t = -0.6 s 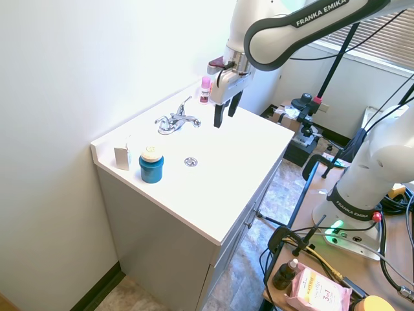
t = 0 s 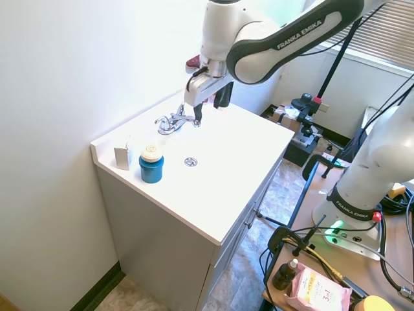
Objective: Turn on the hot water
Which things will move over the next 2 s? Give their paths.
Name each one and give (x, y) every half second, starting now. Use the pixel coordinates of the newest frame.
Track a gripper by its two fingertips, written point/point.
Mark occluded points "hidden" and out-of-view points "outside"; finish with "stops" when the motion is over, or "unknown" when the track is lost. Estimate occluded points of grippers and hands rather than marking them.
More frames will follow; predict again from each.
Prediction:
robot gripper: (199, 122)/(216, 108) (177, 115)/(197, 103) (161, 113)/(183, 101) (159, 121)/(179, 108) (162, 129)/(182, 116)

